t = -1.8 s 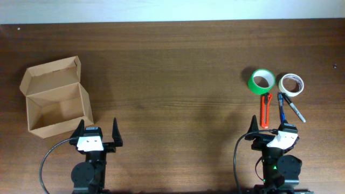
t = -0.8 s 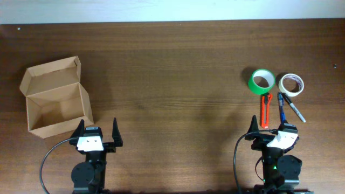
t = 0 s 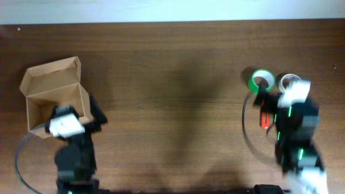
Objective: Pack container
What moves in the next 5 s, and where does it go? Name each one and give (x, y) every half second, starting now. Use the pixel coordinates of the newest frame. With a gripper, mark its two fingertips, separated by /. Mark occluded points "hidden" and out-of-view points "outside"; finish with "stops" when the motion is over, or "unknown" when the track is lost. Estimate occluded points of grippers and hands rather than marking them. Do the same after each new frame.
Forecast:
open cardboard box: (56, 97) (56, 97) (56, 97) (56, 97) (56, 97) (55, 98) (70, 78) (121, 38) (163, 42) (171, 62) (171, 68)
robot's left gripper: (58, 107)/(90, 97) (54, 35)/(87, 28) (63, 37)/(91, 31) (66, 85)/(94, 78) (60, 98)/(88, 92) (71, 107)/(90, 101) (95, 97)/(95, 97) (156, 35)/(156, 35) (199, 63)/(199, 63) (196, 76)/(197, 76) (186, 73)/(209, 73)
robot's right gripper: (262, 85)/(292, 90) (271, 18)/(302, 23) outside (339, 78)/outside (338, 80)/outside (338, 79)/outside (339, 78)/outside (337, 80)/outside (334, 84)/outside stops

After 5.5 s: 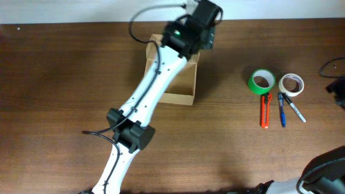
green tape roll: (261, 81) (261, 81) (261, 82) (262, 81) (246, 61) (195, 45) (169, 71) (162, 79) stops
robot's left gripper: (171, 26)/(200, 29) (68, 28)/(97, 23) (42, 44)/(71, 35) (42, 44)/(71, 34) (42, 44)/(71, 34) (42, 41)/(70, 31) stops
robot's right gripper: (325, 89)/(337, 101) (269, 66)/(282, 73) (264, 78)/(275, 86) (271, 85)/(272, 85) (276, 55)/(276, 55) (202, 41)/(202, 41) (176, 67)/(176, 67) (170, 71)/(170, 71) (171, 74)/(172, 74) (170, 71)/(170, 71) (167, 73)/(172, 70)

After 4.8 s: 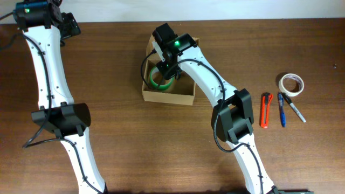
white masking tape roll: (291, 85) (291, 85) (291, 85) (291, 85) (291, 85) (291, 85) (290, 86) (286, 74) (242, 59) (176, 58) (168, 66)
robot's right gripper: (169, 71)/(170, 71) (170, 75)/(176, 71) (232, 25)/(245, 20) (331, 65)/outside (297, 92)/(310, 100) (292, 91)/(303, 99) (294, 92)/(298, 96) (294, 97)/(294, 97) (250, 37)/(250, 37) (174, 52)/(174, 52) (176, 58)/(176, 58)

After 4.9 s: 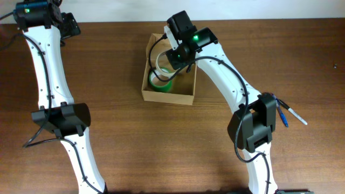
white masking tape roll: (169, 64) (163, 71) (161, 77) (162, 81) (163, 88) (165, 89) (166, 89) (168, 90) (171, 90) stops
orange utility knife: hidden (265, 110) (265, 110) (265, 110) (265, 110) (265, 110) (265, 110) (265, 108) (264, 106) (259, 90) (224, 40)
robot's right gripper: (177, 58)/(177, 58) (171, 67)/(171, 66) (169, 73)/(169, 73) (169, 81)/(175, 77) (186, 40)/(200, 33) (279, 49)/(298, 49) (267, 100)/(283, 103) (259, 106)/(274, 109) (263, 111)/(264, 112) (263, 90)/(264, 90) (207, 40)/(208, 39)

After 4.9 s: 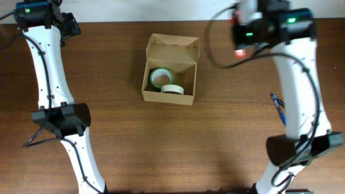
orange utility knife: (238, 32) (165, 71) (167, 80) (168, 80) (170, 81) (172, 80) (176, 73) (176, 77) (175, 80) (175, 80) (172, 78)
robot's right gripper: (227, 36)/(229, 36) (165, 70)/(165, 69) (166, 79)/(166, 78) (170, 84)/(170, 83) (171, 85)/(171, 84) (171, 78)/(171, 77) (176, 72)/(176, 71) (176, 78)/(178, 72) (175, 81)/(176, 77) (174, 80)/(174, 78) (170, 79)/(171, 76)

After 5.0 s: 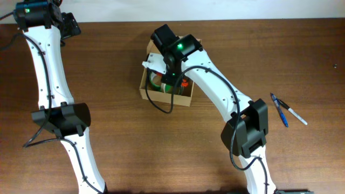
blue pen: (279, 110) (279, 110) (279, 110) (279, 110) (279, 110) (279, 110) (280, 110) (269, 92) (220, 47) (173, 76) (163, 89)
grey marker with black cap: (292, 112) (292, 112) (292, 112) (292, 112) (292, 112) (292, 112) (293, 111) (299, 110) hidden (299, 110) (299, 110)
robot's right gripper: (170, 79)/(171, 76) (167, 81)/(168, 78) (191, 53)/(199, 42) (281, 78)/(298, 75) (282, 103)/(296, 100) (274, 114)/(286, 113) (281, 114)/(283, 114) (274, 100)/(274, 100) (208, 51)/(208, 50) (174, 82)/(174, 82) (166, 91)/(166, 90)

